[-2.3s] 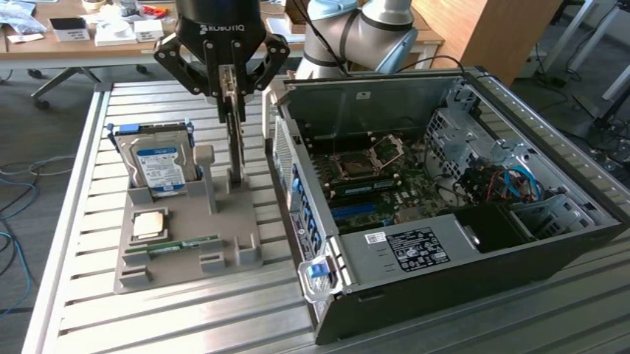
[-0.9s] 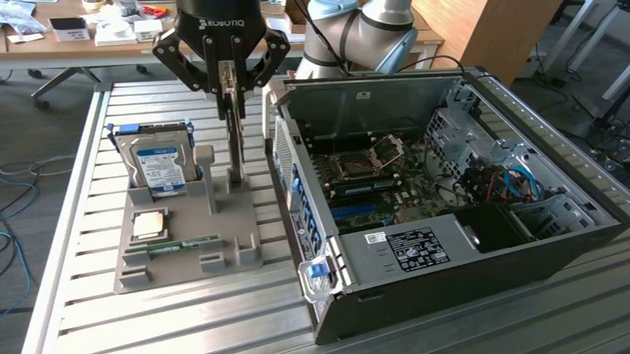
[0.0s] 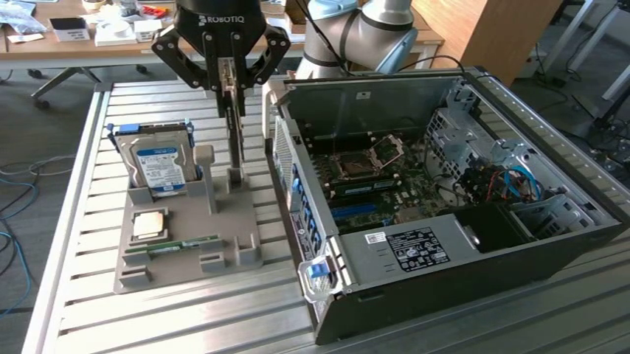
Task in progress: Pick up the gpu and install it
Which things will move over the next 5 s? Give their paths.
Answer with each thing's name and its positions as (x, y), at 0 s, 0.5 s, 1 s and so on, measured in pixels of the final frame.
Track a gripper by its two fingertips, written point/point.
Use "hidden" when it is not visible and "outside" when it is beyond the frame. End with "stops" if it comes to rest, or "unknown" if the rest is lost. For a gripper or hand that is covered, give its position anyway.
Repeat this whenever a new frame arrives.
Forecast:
graphics card: (232, 121) (235, 117) (238, 115) (242, 114) (245, 113) (248, 112) (252, 112) (257, 112) (262, 111) (266, 111) (270, 110)
gripper: (239, 113)/(225, 114) (241, 113)/(227, 114) (245, 113)/(231, 114) (249, 112)/(234, 113) (252, 112)/(238, 113) (255, 112)/(241, 112) (258, 111)/(244, 112) (262, 111)/(248, 112) (267, 110)/(253, 111) (272, 110)/(258, 111) (276, 109)/(262, 110)

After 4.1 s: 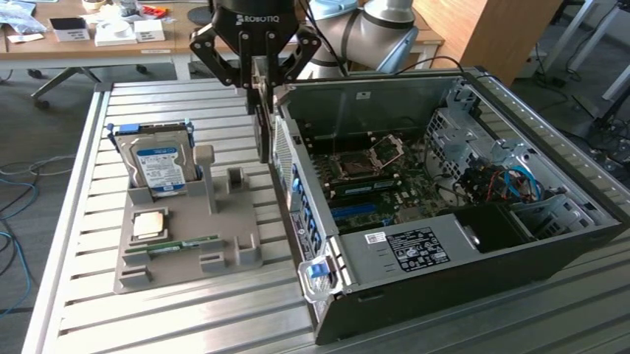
graphics card: (263, 111) (267, 111) (271, 110) (274, 110) (277, 110) (280, 109) (282, 109) (285, 109) stops
gripper: (268, 110)/(254, 111) (273, 110)/(259, 111) (276, 109)/(263, 110) (280, 109)/(266, 110) (282, 108)/(269, 109) (285, 108)/(272, 109) (287, 108)/(274, 109) stops

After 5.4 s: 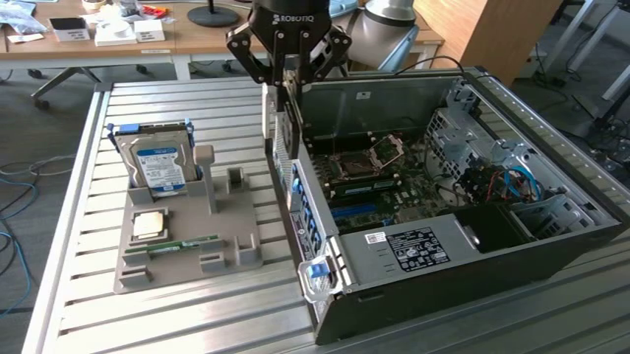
graphics card: (290, 108) (300, 108) (310, 107) (320, 106) (328, 105) (336, 104) (342, 103) (349, 103) (357, 102) (365, 101) (371, 100)
gripper: (295, 107)/(282, 108) (305, 106)/(291, 107) (315, 105)/(302, 106) (326, 104)/(313, 105) (334, 104)/(322, 104) (340, 103)/(328, 104) (345, 102)/(333, 103) (354, 102)/(342, 102) (362, 101)/(350, 102) (370, 100)/(358, 101) (375, 100)/(364, 100)

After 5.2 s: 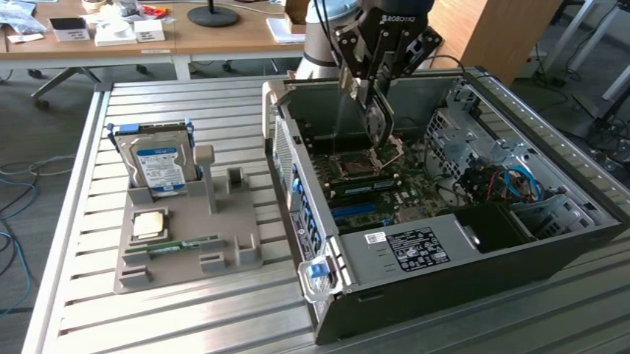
graphics card: (373, 100) (375, 100) (377, 99) (380, 99) (382, 98) (388, 97) (393, 97) (397, 97) (400, 96) (403, 95) (407, 95)
gripper: (377, 99)/(365, 100) (378, 99)/(367, 100) (381, 99)/(369, 100) (384, 98)/(372, 99) (388, 98)/(376, 99) (393, 97)/(382, 98) (398, 97)/(387, 98) (402, 96)/(391, 97) (405, 96)/(395, 97) (409, 96)/(398, 97) (412, 95)/(402, 96)

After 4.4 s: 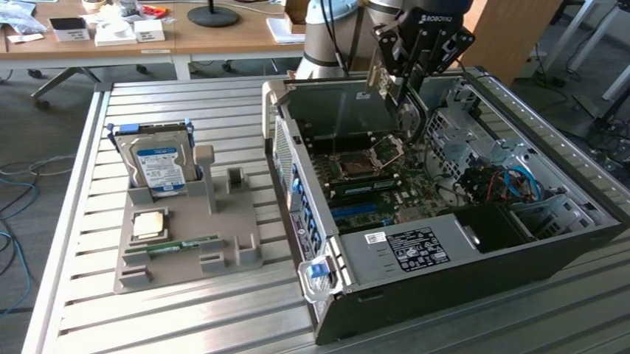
graphics card: (403, 95) (406, 95) (410, 95) (412, 95) (415, 94) (417, 94) (423, 94) (428, 93) (433, 92) (436, 92) (438, 91)
gripper: (408, 96)/(397, 97) (412, 96)/(401, 96) (415, 95)/(404, 96) (417, 95)/(407, 96) (420, 95)/(410, 95) (425, 94)/(414, 95) (430, 94)/(420, 94) (435, 93)/(425, 94) (439, 93)/(429, 94) (443, 93)/(433, 93) (446, 92)/(436, 93)

